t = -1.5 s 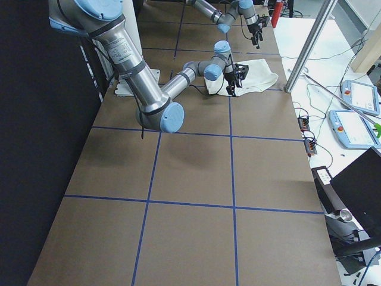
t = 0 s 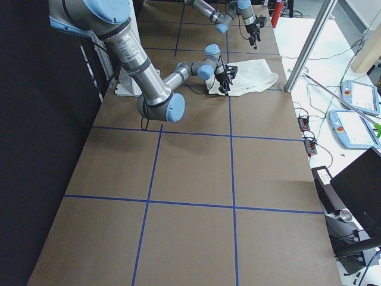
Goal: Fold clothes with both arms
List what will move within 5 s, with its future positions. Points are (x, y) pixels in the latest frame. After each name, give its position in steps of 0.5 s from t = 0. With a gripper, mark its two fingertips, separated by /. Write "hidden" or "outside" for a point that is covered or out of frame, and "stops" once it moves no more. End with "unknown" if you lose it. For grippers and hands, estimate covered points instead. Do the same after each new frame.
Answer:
white garment: (241, 77) (241, 77) (241, 77) (241, 77) (237, 79) (232, 82) (227, 84) (224, 86) stops
robot's right gripper: (229, 91)/(227, 95) (227, 93)/(226, 97) (226, 95)/(226, 95) (225, 93)/(225, 93) (212, 94)/(212, 94) (202, 97)/(202, 97) (200, 90)/(199, 96) (189, 86)/(192, 95) (186, 86)/(190, 93) (186, 91)/(189, 95) (186, 92)/(188, 94)

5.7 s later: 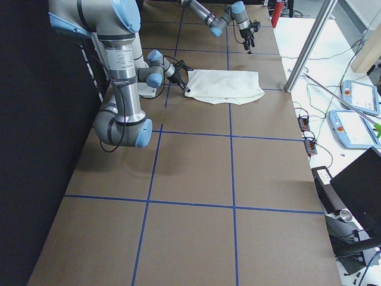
robot's right gripper: (189, 91)/(189, 92) (185, 101)/(185, 102) (182, 102)/(182, 105) (193, 91)/(193, 101) (207, 95)/(209, 103) (209, 98)/(212, 106) (211, 100)/(214, 107) (218, 109)/(222, 115) (225, 110)/(229, 117) (232, 94)/(235, 102) (241, 85)/(243, 91)

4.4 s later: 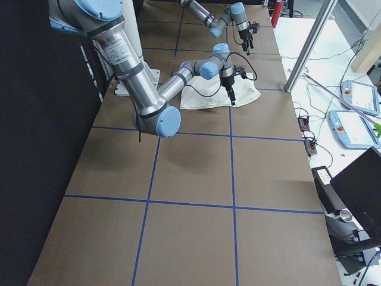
robot's left gripper: (252, 49)/(249, 55) (252, 49)/(249, 56) (251, 50)/(247, 56) (250, 50)/(247, 56) (249, 49)/(246, 55) (249, 49)/(246, 55) (249, 49)/(246, 55) (247, 50)/(244, 56) (230, 57)/(227, 60) (204, 62)/(203, 63) (187, 70)/(188, 72)
robot's right gripper: (229, 98)/(233, 106) (239, 86)/(241, 93) (244, 86)/(244, 91) (243, 90)/(243, 95) (242, 93)/(244, 96) (247, 98)/(249, 101) (259, 108)/(262, 111) (258, 100)/(261, 106) (238, 96)/(238, 107) (211, 91)/(207, 104) (204, 87)/(198, 101)

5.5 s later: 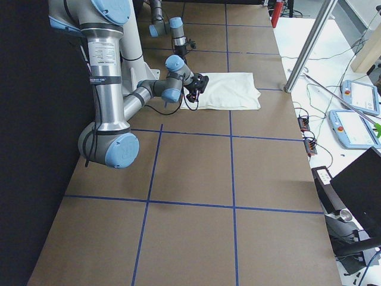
robot's right gripper: (204, 87)/(198, 101) (204, 87)/(198, 101) (204, 87)/(198, 101) (203, 88)/(197, 101) (198, 87)/(191, 98) (189, 88)/(181, 97) (188, 90)/(179, 98) (189, 92)/(179, 100) (190, 92)/(180, 100) (191, 93)/(182, 100) (191, 94)/(187, 97)

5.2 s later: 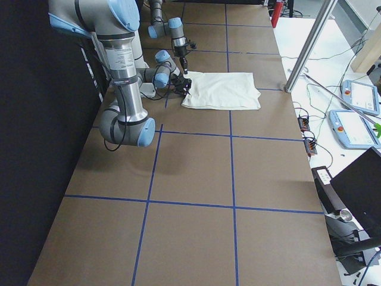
white garment: (221, 91) (209, 88) (197, 85) (194, 85) (201, 88) (202, 89) stops
robot's left gripper: (186, 75)/(187, 75) (185, 68)/(185, 68) (177, 46)/(177, 47) (184, 49)/(185, 49) (206, 54)/(206, 54) (219, 67)/(219, 67) (220, 71)/(220, 71) (220, 69)/(220, 72) (221, 61)/(219, 66) stops
robot's right gripper: (190, 95)/(188, 96) (188, 87)/(187, 87) (171, 69)/(171, 70) (180, 73)/(179, 73) (199, 81)/(199, 81) (207, 91)/(207, 91) (209, 98)/(209, 98) (212, 93)/(207, 98) (208, 84)/(202, 94) (206, 89)/(203, 98) (215, 93)/(213, 102)

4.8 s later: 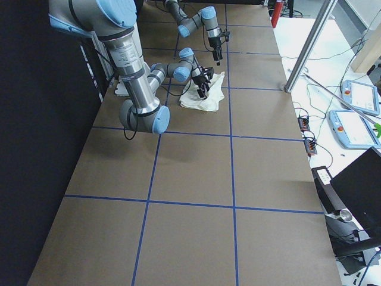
robot's left gripper: (221, 60)/(219, 66) (221, 60)/(219, 66) (220, 61)/(216, 65) (214, 63)/(205, 65) (210, 69)/(199, 70) (204, 70)/(192, 68) (204, 70)/(192, 67) (203, 70)/(192, 68) (202, 71)/(193, 69) (198, 71)/(196, 70) (197, 70)/(197, 70)
robot's right gripper: (209, 91)/(206, 100) (226, 98)/(224, 107) (238, 93)/(235, 103) stops

